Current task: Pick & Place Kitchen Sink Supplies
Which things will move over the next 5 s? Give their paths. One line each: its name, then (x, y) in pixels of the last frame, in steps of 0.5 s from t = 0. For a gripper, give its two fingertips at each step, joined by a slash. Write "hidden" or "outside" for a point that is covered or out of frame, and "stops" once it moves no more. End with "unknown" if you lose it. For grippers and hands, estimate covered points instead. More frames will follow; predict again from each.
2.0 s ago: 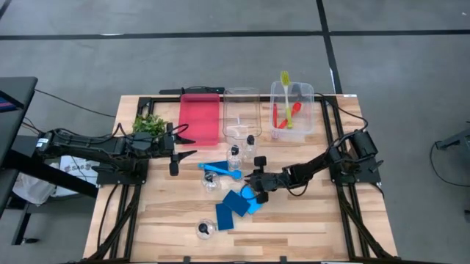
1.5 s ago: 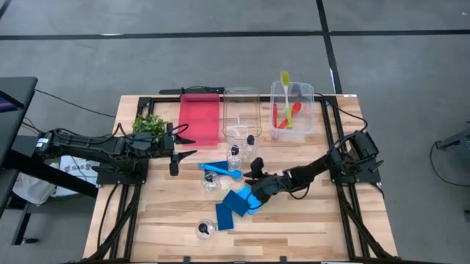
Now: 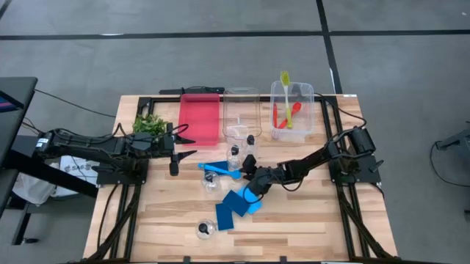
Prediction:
blue dish brush: (221, 171) (220, 170) (219, 168) (218, 167) (219, 165) (218, 165) (218, 163) (219, 157) (228, 143) (266, 108) (288, 96)
robot's right gripper: (243, 178)/(239, 172) (242, 178)/(237, 173) (239, 182)/(234, 177) (235, 181)/(231, 175) (235, 180)/(233, 178) (234, 179)/(233, 178) (232, 177)/(231, 176) (232, 173)/(231, 172) (239, 161)/(239, 161) (271, 120)/(272, 119) (278, 117)/(279, 116)

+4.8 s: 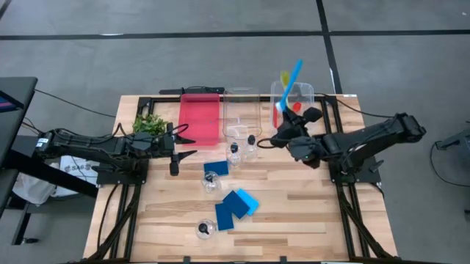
blue dish brush: (289, 87) (286, 109) (295, 110) (291, 120) (287, 124) stops
robot's left gripper: (196, 142)/(197, 151) (196, 142)/(197, 151) (196, 142)/(197, 151) (196, 142)/(197, 151) (196, 142)/(197, 151) (196, 142)/(197, 151) (203, 150)/(204, 158) (194, 159)/(193, 166) (199, 157)/(198, 165) stops
robot's right gripper: (282, 110)/(284, 109) (283, 122)/(285, 121) (289, 122)/(291, 120) (287, 122)/(292, 118) (286, 122)/(292, 116) (288, 148)/(292, 144) (290, 179)/(292, 174) (279, 205)/(278, 200) (267, 163)/(269, 158) (267, 171)/(267, 166) (263, 156)/(264, 151)

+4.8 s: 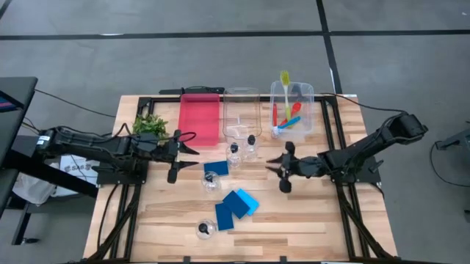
clear soap dispenser bottle: (250, 149) (250, 149) (250, 149) (251, 149) (251, 149) (252, 148) (251, 148) (250, 146) (245, 134) (248, 103) (252, 99)
robot's right gripper: (265, 167)/(266, 163) (261, 152)/(264, 144) (258, 148)/(262, 135) (247, 146)/(251, 133) (244, 143)/(249, 130) (245, 140)/(248, 133) (244, 140)/(246, 134) (240, 140)/(241, 137) (237, 134)/(238, 130) (235, 92)/(237, 89) (236, 79)/(238, 77)

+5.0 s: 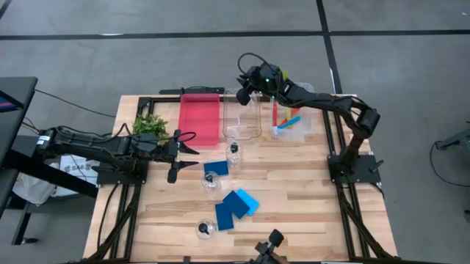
clear soap dispenser bottle: (252, 99) (250, 101) (249, 104) (249, 105) (249, 107) stops
robot's right gripper: (236, 79)/(238, 77) (234, 82)/(236, 80) (235, 85)/(237, 83) (236, 89)/(239, 86) (235, 94)/(242, 86) (233, 99)/(239, 90) (236, 100)/(242, 90) (242, 106)/(246, 94) (239, 142)/(239, 128) (240, 172)/(240, 161) (256, 166)/(257, 160)

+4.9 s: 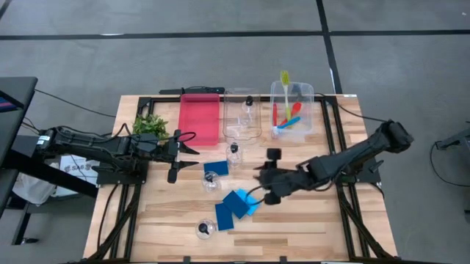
robot's right gripper: (252, 174)/(252, 168) (266, 158)/(266, 152) (260, 150)/(261, 144) (240, 156)/(243, 143) (233, 155)/(236, 141) (233, 152)/(235, 138) (233, 153)/(234, 139) (233, 154)/(234, 140) (234, 158)/(234, 144) (231, 158)/(230, 144) (221, 159)/(220, 145)

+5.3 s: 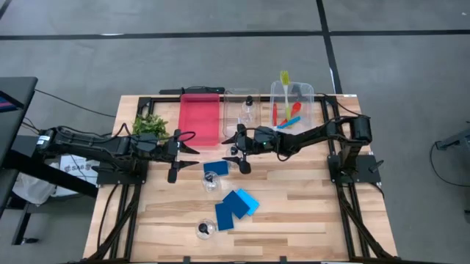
clear soap dispenser bottle: (234, 157) (234, 157) (235, 157) (241, 152) (247, 134) (249, 121) (245, 121) (245, 123) stops
robot's right gripper: (222, 159)/(221, 145) (222, 159)/(222, 147) (224, 154)/(223, 149) (228, 151)/(228, 145) (235, 137)/(235, 131) (240, 112)/(242, 106) (236, 115)/(238, 109) (237, 114)/(237, 113) (235, 120)/(235, 119) (239, 140)/(239, 135) (238, 161)/(238, 155)

